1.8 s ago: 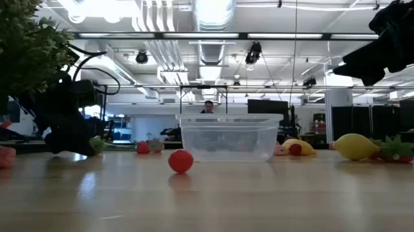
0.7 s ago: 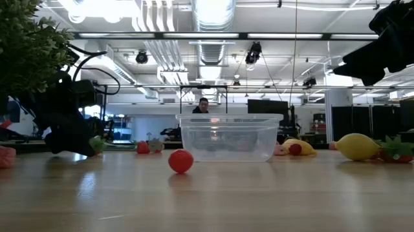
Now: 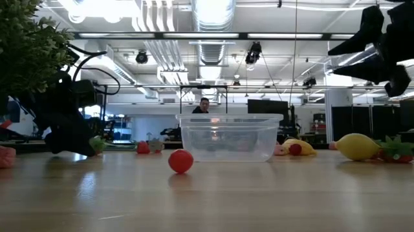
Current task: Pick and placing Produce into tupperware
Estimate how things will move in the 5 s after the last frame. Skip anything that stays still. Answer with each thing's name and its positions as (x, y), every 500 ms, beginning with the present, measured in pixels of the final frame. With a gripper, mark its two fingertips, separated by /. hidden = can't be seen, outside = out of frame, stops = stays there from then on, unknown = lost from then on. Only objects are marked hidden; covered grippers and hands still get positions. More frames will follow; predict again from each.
robot's left gripper: (95, 148)/(93, 133) (95, 148)/(93, 133) (95, 148)/(93, 133) (109, 136)/(94, 134) (133, 90)/(138, 60) (95, 122)/(120, 105) (55, 133)/(87, 120) (68, 145)/(90, 130) (71, 126)/(103, 115) (69, 129)/(103, 118) (13, 128)/(56, 122)
robot's right gripper: (332, 74)/(327, 56) (331, 69)/(327, 58) (330, 57)/(326, 48) stops

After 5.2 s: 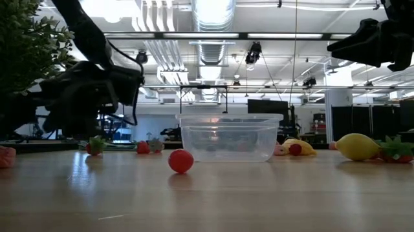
pink toy berry: (3, 157) (3, 157) (3, 157) (12, 158) (73, 147) (150, 123) (202, 105) (208, 123) (213, 141) (217, 151) (217, 151)
strawberry with green leaves: (95, 146) (109, 148) (120, 148) stops
robot's left gripper: outside/(41, 133) outside/(28, 155) outside/(7, 166) outside (85, 154)/(92, 154) (172, 104)/(176, 100) (215, 104)/(219, 100) (175, 112)/(191, 103) (133, 105)/(126, 106) (126, 131)/(115, 137) (125, 142)/(111, 148)

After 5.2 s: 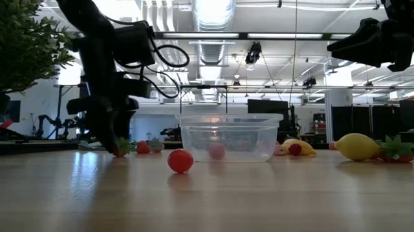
strawberry with green leaves: (121, 148) (120, 148) (125, 145) (155, 136) (184, 126) (214, 117) (212, 128) (210, 139) (208, 148) stops
robot's left gripper: (131, 143)/(119, 150) (126, 147)/(118, 152) (133, 141)/(128, 144) (195, 85)/(195, 84) (218, 111)/(220, 109) (216, 123)/(219, 122) (205, 128)/(213, 124) (181, 93)/(189, 71) (139, 111)/(173, 91) (154, 141)/(192, 125) (172, 162)/(210, 158)

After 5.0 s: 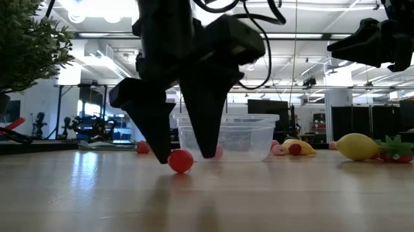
round red toy fruit: (180, 161) (180, 161) (179, 161) (180, 161) (207, 92) (214, 115) (220, 139) (223, 149) stops
robot's left gripper: (172, 162)/(210, 158) (169, 166)/(193, 167) (167, 169)/(186, 171) (184, 169)/(195, 169) (215, 94)/(227, 86) (222, 95)/(231, 91) (159, 104)/(171, 107) (150, 110)/(155, 112) (140, 132)/(138, 134) (143, 139)/(141, 142) (146, 141)/(146, 144)

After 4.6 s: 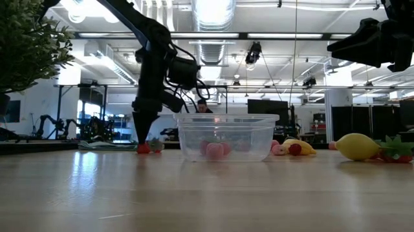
strawberry with green leaves: (208, 148) (208, 148) (208, 148) (208, 148) (208, 148) (207, 148) (200, 147) (196, 146) stops
round red toy fruit: (223, 149) (223, 149) (223, 149) (223, 149) (223, 149) (226, 149) (242, 150) (259, 151) stops
red toy strawberry: (143, 148) (143, 148) (143, 148) (152, 137) (174, 114) (216, 95) (224, 146) (235, 148) stops
robot's left gripper: (145, 140)/(144, 143) (147, 142)/(147, 144) (137, 149)/(137, 152) (141, 147)/(141, 149) (182, 108)/(183, 107) (218, 100)/(223, 95) (201, 101)/(214, 95) (155, 109)/(170, 109) (152, 130)/(168, 131) (150, 142)/(165, 144) (151, 146)/(163, 148)

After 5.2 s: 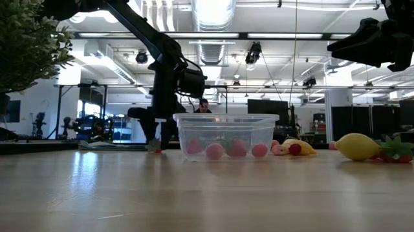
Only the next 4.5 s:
strawberry with pale leaves: (155, 146) (161, 143) (202, 92) (205, 102) (212, 131) (218, 145) (219, 146) stops
robot's left gripper: (153, 146)/(163, 148) (162, 141)/(169, 142) (206, 93)/(213, 89) (212, 94)/(220, 90) (206, 117)/(217, 114) (213, 100)/(230, 93) (206, 115)/(219, 111) (205, 133)/(218, 131) (204, 142)/(218, 140) (206, 148)/(220, 147)

